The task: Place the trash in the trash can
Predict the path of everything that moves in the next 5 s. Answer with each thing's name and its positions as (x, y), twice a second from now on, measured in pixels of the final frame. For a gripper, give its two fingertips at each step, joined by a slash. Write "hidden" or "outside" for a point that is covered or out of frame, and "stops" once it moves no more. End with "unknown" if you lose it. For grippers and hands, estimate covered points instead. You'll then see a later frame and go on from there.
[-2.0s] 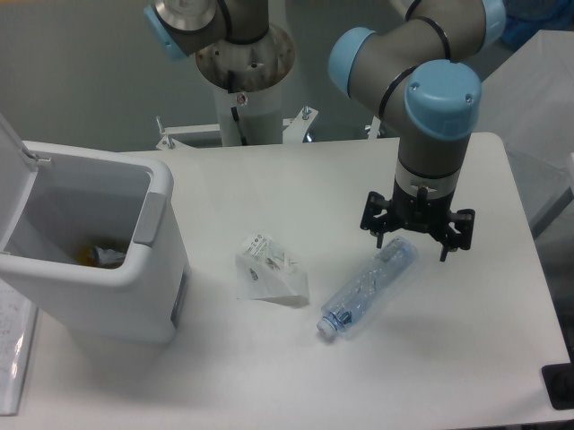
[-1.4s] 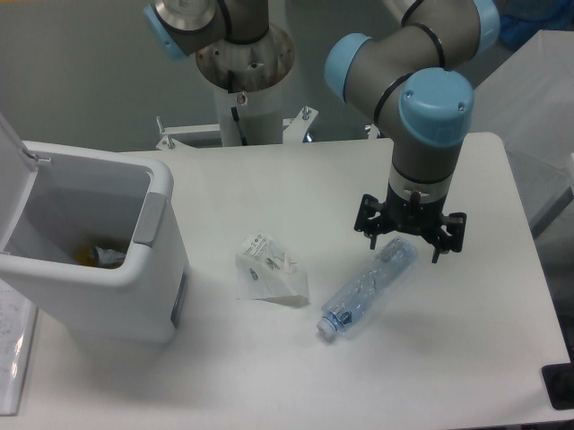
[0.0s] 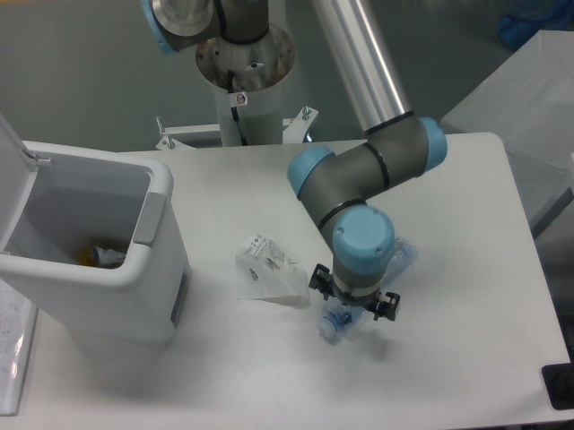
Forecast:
clear plastic bottle: (370, 288) (369, 288) (368, 288) (374, 293) (372, 301) (341, 300) (260, 260) (99, 196) (48, 196) (79, 244) (99, 255)
gripper: (375, 316)/(329, 297) (374, 320)/(332, 302) (369, 322)/(339, 309) (379, 330)/(348, 317) (387, 340)/(350, 327) (351, 335)/(308, 315) (275, 299)/(229, 262) (114, 219)/(70, 172) (24, 213)/outside (42, 229)/(13, 178) (63, 233)/(27, 171)

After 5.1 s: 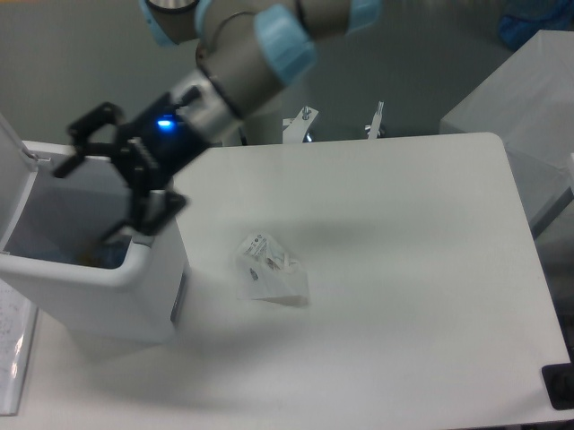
white plastic wrapper: (272, 271) (272, 271) (272, 271) (272, 271) (272, 271) (272, 271) (269, 273) (274, 275) (281, 280) (288, 293) (270, 277)
gripper: (90, 237)/(50, 176) (269, 252)/(213, 204) (322, 283)/(270, 254) (306, 292)/(256, 271) (304, 281)/(257, 265) (304, 280)/(259, 266) (296, 281)/(251, 269) (272, 276)/(272, 276) (276, 280)/(276, 280) (288, 305)/(288, 305) (281, 292)/(281, 292)

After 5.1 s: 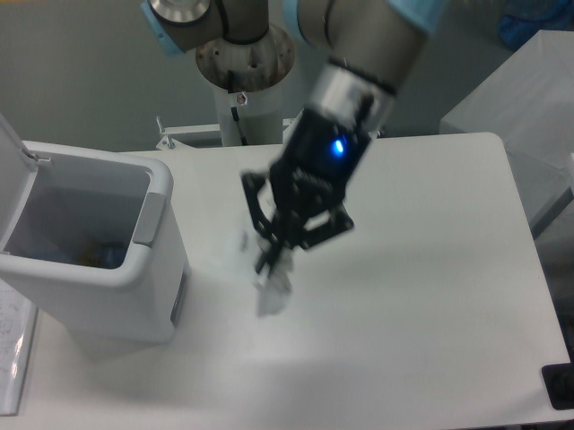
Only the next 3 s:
white plastic wrapper: (265, 271) (163, 223) (94, 214) (111, 243) stops
gripper: (263, 272)/(263, 272) (150, 206)/(150, 206) (59, 193)/(58, 192) (103, 216)/(37, 165) (220, 255)/(156, 216) (355, 270)/(291, 244) (455, 265)/(389, 252)

